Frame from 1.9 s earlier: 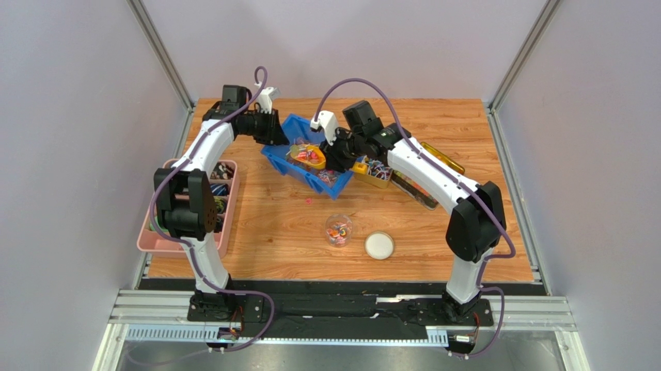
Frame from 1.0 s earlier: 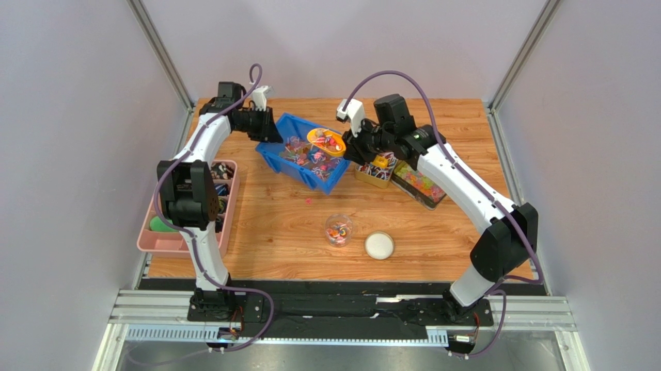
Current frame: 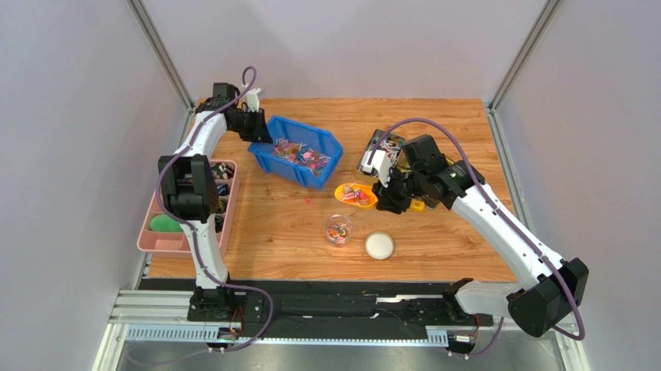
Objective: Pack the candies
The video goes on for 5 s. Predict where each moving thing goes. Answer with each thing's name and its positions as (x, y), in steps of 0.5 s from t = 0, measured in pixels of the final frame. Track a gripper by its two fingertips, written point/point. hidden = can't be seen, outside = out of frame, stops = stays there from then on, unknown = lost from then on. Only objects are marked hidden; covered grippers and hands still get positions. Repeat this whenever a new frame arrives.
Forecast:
blue plastic candy bin: (296, 151) (296, 151) (296, 155) (295, 157) (295, 156) (301, 163) (300, 162) (299, 167) (301, 167) (303, 167) (307, 168)
yellow plastic scoop: (375, 198) (377, 218) (378, 223) (376, 222) (365, 201) hidden hidden hidden hidden hidden (316, 165)
robot's left gripper: (270, 142)/(272, 142) (269, 141)/(271, 141) (269, 146)/(272, 146) (270, 148)/(272, 148) (269, 145)/(271, 145) (277, 144)/(280, 145) (278, 139)/(281, 140) (277, 147)/(279, 148) (282, 146)/(284, 148) stops
robot's right gripper: (377, 207)/(379, 201) (382, 228)/(384, 221) (384, 231)/(385, 225) (383, 227)/(384, 220) (380, 211)/(381, 204) (350, 165)/(352, 158) (345, 170)/(346, 163) (337, 179)/(337, 172) (326, 186)/(328, 179) (314, 180)/(317, 174) (323, 171)/(326, 165)

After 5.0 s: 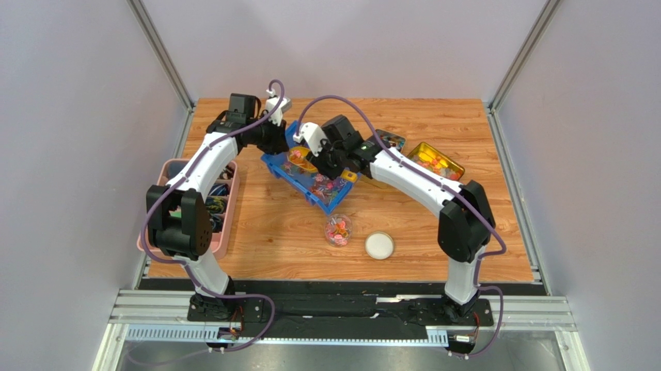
blue plastic candy bin: (307, 168) (306, 165) (306, 167) (307, 173) (307, 178) (307, 177) (305, 173) (295, 160) stops
yellow plastic scoop: (316, 165) (332, 165) (350, 172) (367, 195) (374, 213) (377, 223) (376, 223) (376, 222) (374, 215) (358, 191) (346, 167)
robot's left gripper: (287, 148)/(289, 149) (284, 146)/(286, 147) (285, 149)/(287, 150) (283, 154)/(285, 155) (284, 164)/(286, 165) (282, 163)/(285, 164) (277, 160)/(280, 160) (266, 150)/(269, 150) (264, 147)/(266, 147) (262, 148)/(273, 150) (258, 139)/(279, 142)
robot's right gripper: (323, 171)/(326, 165) (335, 169)/(338, 163) (357, 174)/(360, 168) (375, 208)/(377, 201) (376, 223)/(378, 217) (382, 230)/(383, 223) (382, 230)/(383, 223) (383, 228)/(383, 221) (385, 224)/(385, 217) (365, 193)/(366, 185) (355, 168)/(358, 162)

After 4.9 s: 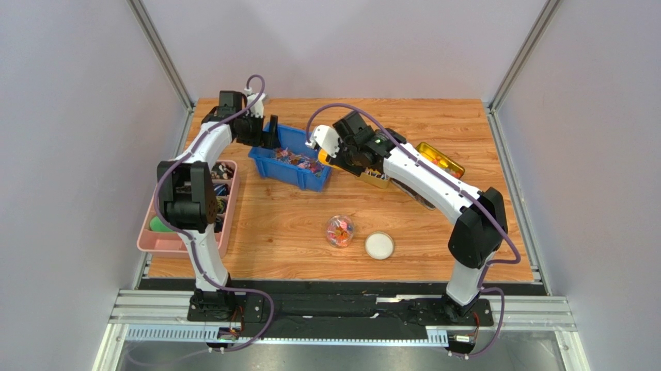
yellow plastic scoop: (344, 164) (365, 188) (360, 191) stops
round white and gold jar lid: (379, 245) (379, 245) (379, 245) (379, 245) (379, 245) (379, 245) (379, 245) (379, 245) hidden (355, 224) (334, 205)
robot's left gripper: (258, 142)/(279, 146) (257, 124)/(279, 132) (259, 154)/(279, 166) (261, 160)/(279, 174) (260, 165)/(277, 183) (255, 168)/(273, 189) (253, 174)/(272, 195) (254, 178)/(272, 198) (257, 163)/(275, 187) (291, 152)/(302, 180) (315, 158)/(316, 188)
robot's right gripper: (352, 167)/(355, 161) (372, 195)/(375, 189) (362, 198)/(365, 193) (366, 200)/(372, 191) (382, 202)/(388, 191) (389, 254)/(391, 242) (382, 261)/(382, 252) (381, 262)/(381, 262) (376, 259)/(376, 259) (365, 236)/(365, 236) (344, 216)/(344, 216)

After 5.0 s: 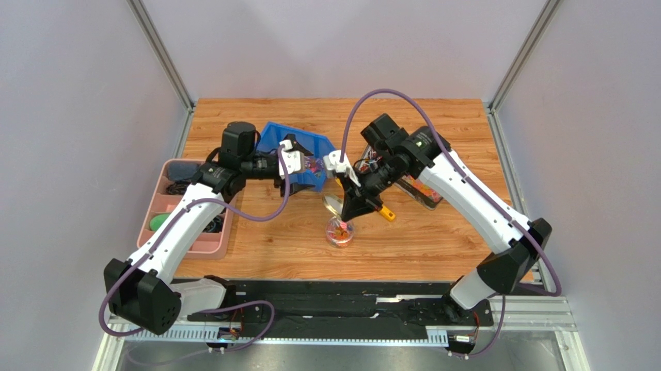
round white and gold jar lid: (334, 206) (333, 193) (325, 207) (328, 212) (332, 214) hidden hidden hidden hidden hidden hidden
robot's left gripper: (313, 156)/(315, 187) (325, 181)/(317, 211) (329, 199)/(324, 212) (326, 211)/(325, 212) (325, 217)/(324, 220) (346, 173)/(346, 175) (358, 175)/(358, 175) stops
robot's right gripper: (344, 219)/(344, 219) (343, 206)/(343, 206) (335, 216)/(335, 216) (337, 215)/(337, 215) (350, 202)/(349, 190) (367, 199)/(372, 182) (356, 188)/(361, 170) (353, 193)/(359, 175) (352, 192)/(361, 169) (356, 194)/(370, 163) (358, 196)/(372, 165)

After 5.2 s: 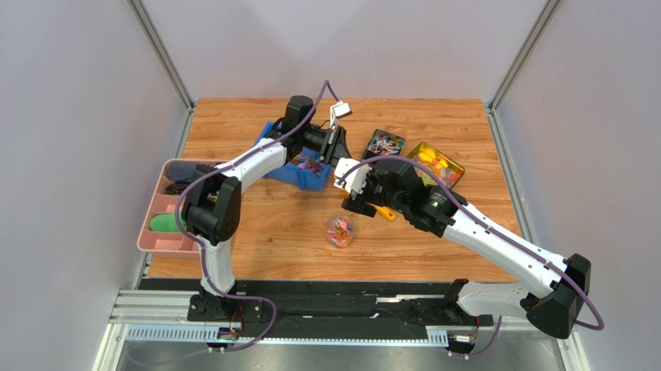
robot's left gripper: (360, 173)/(359, 173) (359, 174)/(358, 173) (358, 174)/(358, 174) (358, 174)/(357, 174) (354, 170)/(353, 170) (324, 170)/(327, 185) (325, 203)/(329, 229) (328, 208)/(333, 232) (328, 212)/(331, 238) (329, 216)/(334, 242) (335, 221)/(340, 245)
robot's right gripper: (357, 197)/(370, 166) (356, 197)/(368, 168) (353, 197)/(366, 167) (353, 196)/(365, 169) (352, 196)/(364, 169) (369, 185)/(384, 159) (369, 186)/(384, 161) (372, 188)/(387, 163) (374, 189)/(389, 164) (374, 189)/(389, 164) (374, 199)/(387, 174)

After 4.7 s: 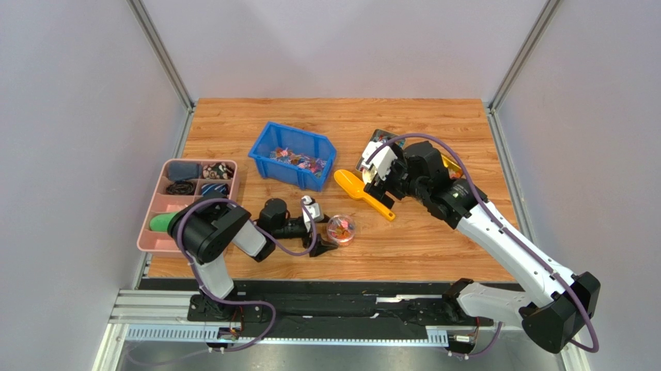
small clear jar: (341, 230) (346, 226) (354, 228) (358, 232) (358, 231) (357, 227) stops
round white and gold jar lid: (370, 176) (370, 188) (366, 204) (359, 214) (356, 219) (355, 221) (357, 221) (358, 213) (358, 218) (355, 220) (352, 221)
robot's left gripper: (333, 221)/(338, 246) (340, 218)/(345, 242) (354, 216)/(355, 239) (361, 225)/(357, 247) (360, 218)/(358, 240) stops
robot's right gripper: (374, 190)/(389, 166) (376, 204)/(388, 179) (370, 220)/(378, 195) (362, 229)/(370, 206) (359, 233)/(367, 210) (359, 235)/(367, 214) (361, 232)/(370, 211) (363, 226)/(372, 204) (362, 230)/(371, 210) stops

